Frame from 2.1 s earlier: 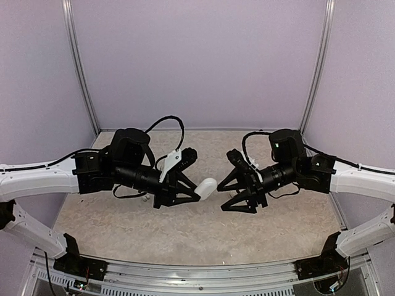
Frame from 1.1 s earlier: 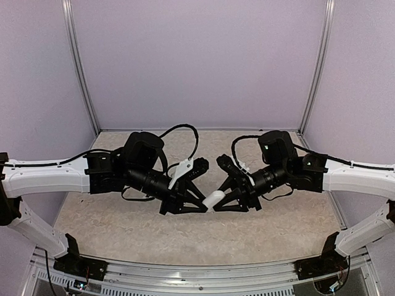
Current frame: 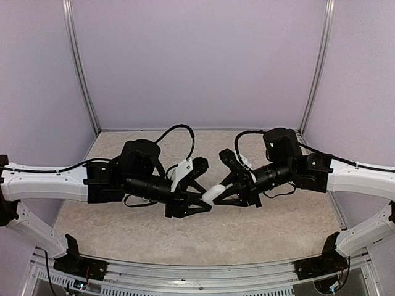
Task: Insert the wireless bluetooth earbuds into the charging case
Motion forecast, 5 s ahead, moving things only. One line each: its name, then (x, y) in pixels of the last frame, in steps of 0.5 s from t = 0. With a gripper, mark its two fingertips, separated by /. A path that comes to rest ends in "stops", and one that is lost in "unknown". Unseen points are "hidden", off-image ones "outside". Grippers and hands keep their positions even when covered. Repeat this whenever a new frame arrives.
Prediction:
robot's left gripper: (208, 196)/(210, 208) (209, 196)/(212, 209) (212, 196)/(213, 203) (211, 194)/(212, 200) (211, 194)/(213, 201) (211, 195)/(212, 201) (211, 195)/(213, 202) (211, 193)/(212, 204) (206, 185)/(209, 196) (198, 174)/(201, 185) (191, 168)/(196, 178)

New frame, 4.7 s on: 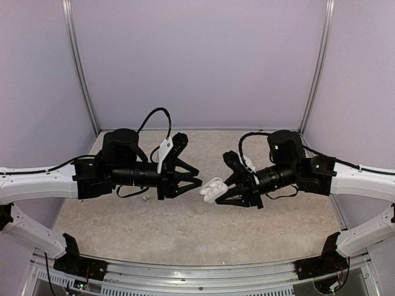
white earbud: (146, 198) (146, 198) (146, 198) (146, 198) (146, 198) (148, 199) hidden hidden hidden (166, 176) (189, 182)
robot's left gripper: (197, 172)/(201, 183) (181, 163)/(189, 173) (134, 170)/(144, 169) (133, 193)/(140, 192) (140, 194)/(146, 193) (148, 198)/(151, 198) (144, 198)/(149, 198) (145, 197)/(147, 197) (145, 196)/(146, 196) (166, 171)/(167, 172) (195, 173)/(196, 174)

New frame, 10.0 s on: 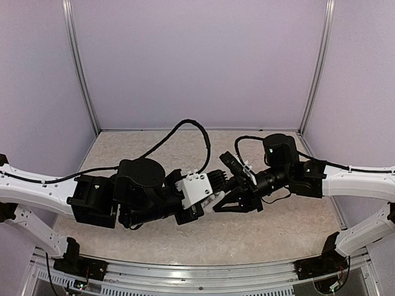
white charging case: (210, 200) hidden hidden (214, 191) (214, 188) (213, 190) (214, 191) (217, 192) (221, 189) stops
white earbud: (214, 195) hidden hidden (220, 188) (220, 186) (220, 188) hidden hidden hidden hidden hidden
robot's left gripper: (216, 189)/(216, 189) (219, 189)/(219, 189) (219, 185)/(221, 192) (207, 167)/(212, 178) (209, 176)/(211, 179) (213, 182)/(214, 186) (215, 186)/(216, 188) (214, 180)/(217, 187) (133, 130)/(142, 131) (162, 153)/(170, 156) (207, 162)/(213, 180)
robot's right gripper: (215, 207)/(213, 202) (216, 206)/(214, 201) (217, 205)/(214, 199) (217, 201)/(215, 195) (216, 198)/(215, 191) (215, 201)/(214, 194) (215, 202)/(214, 195) (217, 200)/(216, 193) (222, 198)/(221, 191) (222, 194)/(222, 188) (221, 194)/(221, 189)

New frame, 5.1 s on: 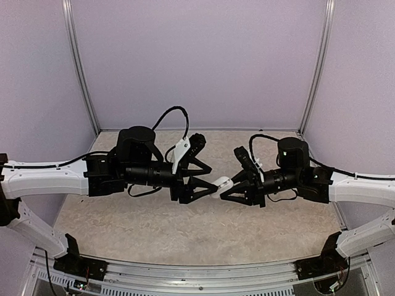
robot's left gripper: (210, 170)/(216, 189) (210, 171)/(217, 187) (204, 165)/(211, 180) (141, 125)/(152, 125) (128, 147)/(136, 145) (142, 160)/(150, 160) (140, 160)/(147, 160) (135, 161)/(143, 161) stops

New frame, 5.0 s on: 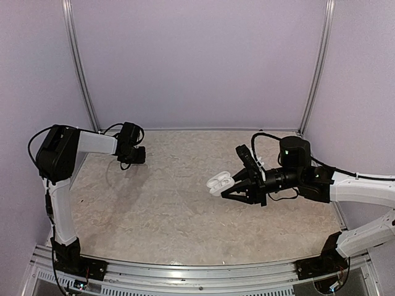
white earbud: hidden hidden hidden hidden hidden hidden hidden hidden (170, 152) (209, 188) (219, 188)
robot's left gripper: (135, 159)/(142, 159) (137, 156)/(144, 156) (137, 157)/(144, 157) (137, 158)/(143, 158) (135, 158)/(141, 158) (132, 160)/(136, 160) (132, 160)/(133, 160) (145, 138)/(146, 138) (166, 146)/(166, 148) (207, 187)/(208, 189) (217, 185)/(217, 187)

